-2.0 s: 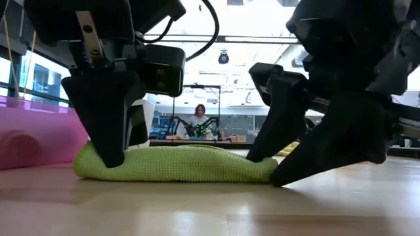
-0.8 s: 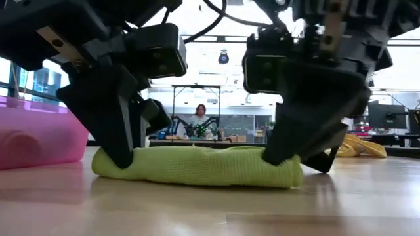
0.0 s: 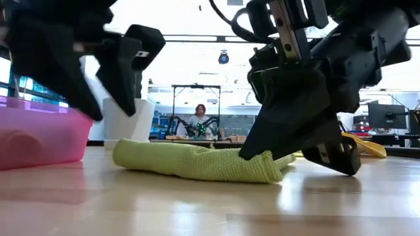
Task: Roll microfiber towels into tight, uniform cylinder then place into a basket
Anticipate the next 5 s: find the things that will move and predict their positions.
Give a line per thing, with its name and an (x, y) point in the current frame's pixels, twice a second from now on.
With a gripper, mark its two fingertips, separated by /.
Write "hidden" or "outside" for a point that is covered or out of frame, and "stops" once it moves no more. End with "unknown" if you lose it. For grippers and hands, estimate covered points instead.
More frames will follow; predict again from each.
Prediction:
green microfiber towel: (203, 161) (194, 163) (185, 165) (168, 165) (175, 159) (171, 156) (168, 155) (183, 161) (198, 162) (209, 160) (221, 156)
left gripper: (99, 119)/(132, 115) (98, 138)/(123, 132) (96, 156)/(114, 150) (80, 158)/(96, 153) (95, 145)/(107, 146) (96, 141)/(109, 143) (96, 140)/(109, 142) (100, 148)/(118, 147) (113, 130)/(134, 129) (128, 118)/(149, 115) (137, 137)/(157, 125)
right gripper: (243, 157)/(255, 156) (249, 162)/(260, 158) (256, 166)/(264, 160) (286, 129)/(273, 127) (306, 150)/(263, 132) (270, 174)/(244, 151) (248, 175)/(245, 155) (261, 174)/(263, 160) (265, 170)/(270, 161) (262, 167)/(270, 161) (260, 159)/(268, 154)

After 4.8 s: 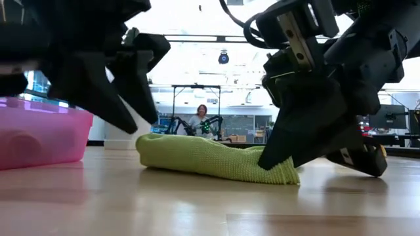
green microfiber towel: (217, 159) (228, 151) (241, 152) (253, 153) (249, 152) (213, 153) (219, 150) (229, 151) (226, 152) (216, 155) (212, 156)
left gripper: (133, 132)/(154, 123) (142, 144)/(160, 130) (175, 147)/(189, 131) (202, 152)/(212, 136) (189, 165)/(198, 152) (125, 163)/(139, 154) (146, 146)/(154, 146) (177, 144)/(176, 146) (181, 141)/(180, 144) (180, 137)/(180, 142) (176, 134)/(177, 140)
right gripper: (262, 167)/(270, 161) (255, 146)/(265, 144) (275, 149)/(283, 146) (289, 151)/(297, 147) (289, 142)/(296, 139) (304, 123)/(298, 114) (300, 98)/(285, 94) (315, 121)/(288, 118) (311, 143)/(282, 131) (300, 169)/(274, 145) (288, 179)/(279, 154)

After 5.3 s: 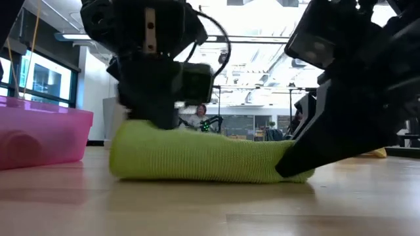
green microfiber towel: (210, 157) (222, 161) (249, 160) (275, 159) (289, 157) (281, 154) (274, 151) (273, 151) (272, 152) (272, 154) (269, 154)
left gripper: (169, 130)/(172, 136) (192, 136)/(203, 135) (202, 139)/(214, 136) (213, 141)/(225, 136) (217, 142)/(227, 137) (212, 139)/(216, 138) (207, 136)/(206, 139) (206, 136)/(205, 140) (209, 141)/(207, 142) (214, 145)/(212, 144) (216, 144)/(213, 144)
right gripper: (280, 174)/(283, 155) (301, 179)/(304, 161) (319, 175)/(321, 160) (336, 172)/(338, 159) (346, 168)/(346, 156) (346, 164)/(342, 151) (345, 161)/(337, 146) (368, 123)/(332, 112) (378, 119)/(331, 109) (359, 156)/(324, 137) (338, 169)/(318, 148)

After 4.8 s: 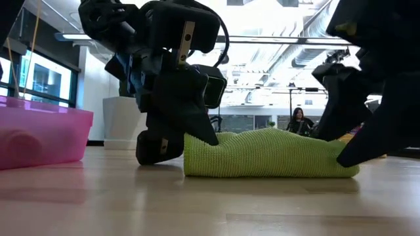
green microfiber towel: (269, 154) (269, 155) (280, 155) (292, 155) (296, 158) (300, 160) (303, 159) (302, 157) (302, 153) (299, 156) (292, 161)
left gripper: (215, 145)/(213, 144) (217, 143)/(214, 144) (218, 127)/(222, 127) (219, 110)/(231, 111) (211, 133)/(229, 125) (213, 166)/(226, 151) (223, 164)/(228, 156) (224, 143)/(221, 146) (220, 132)/(218, 139) (219, 139)/(217, 143) (215, 141)/(214, 145)
right gripper: (341, 165)/(314, 144) (333, 176)/(324, 155) (345, 176)/(339, 157) (357, 177)/(353, 159) (359, 177)/(356, 160) (361, 178)/(357, 161) (366, 176)/(358, 158) (378, 167)/(356, 147) (392, 137)/(347, 124) (403, 133)/(356, 119) (381, 190)/(349, 160)

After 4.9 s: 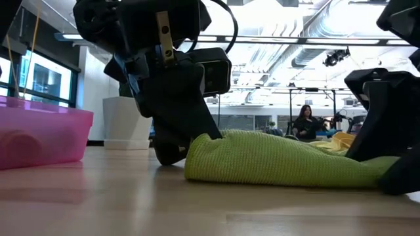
green microfiber towel: (292, 161) (293, 165) (305, 162) (308, 164) (309, 169) (298, 171) (295, 166) (294, 162) (289, 160) (279, 163) (282, 166)
left gripper: (220, 140)/(217, 144) (197, 146)/(203, 147) (211, 122)/(220, 121) (221, 122)/(235, 112) (218, 170)/(232, 147) (213, 174)/(215, 160) (211, 164)/(208, 158) (212, 158)/(208, 155) (214, 155)/(210, 153) (209, 153)/(206, 152) (201, 147)/(202, 146)
right gripper: (385, 191)/(348, 159) (368, 185)/(353, 161) (372, 181)/(367, 163) (374, 180)/(371, 165) (373, 180)/(371, 165) (375, 182)/(364, 163) (394, 143)/(347, 134) (407, 131)/(345, 123) (403, 150)/(352, 134) (369, 189)/(344, 157) (367, 183)/(360, 161)

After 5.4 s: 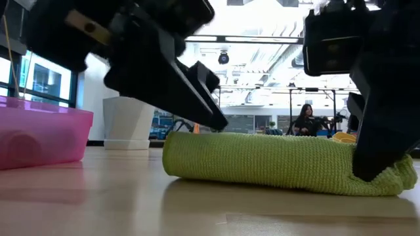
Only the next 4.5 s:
green microfiber towel: (289, 162) (293, 164) (295, 165) (277, 164) (272, 157) (263, 156) (247, 156) (230, 159) (249, 161) (274, 155)
left gripper: (218, 129)/(226, 125) (214, 157)/(223, 143) (213, 177)/(221, 157) (199, 172)/(199, 161) (188, 171)/(186, 161) (196, 163)/(193, 157) (206, 149)/(202, 149) (205, 144)/(201, 146) (173, 151)/(185, 146) (199, 105)/(205, 100)
right gripper: (362, 180)/(360, 164) (358, 177)/(357, 163) (353, 173)/(355, 162) (354, 170)/(354, 160) (362, 135)/(325, 122) (297, 109)/(285, 99) (287, 152)/(266, 134) (277, 179)/(262, 153) (277, 173)/(278, 157) (297, 168)/(297, 157)

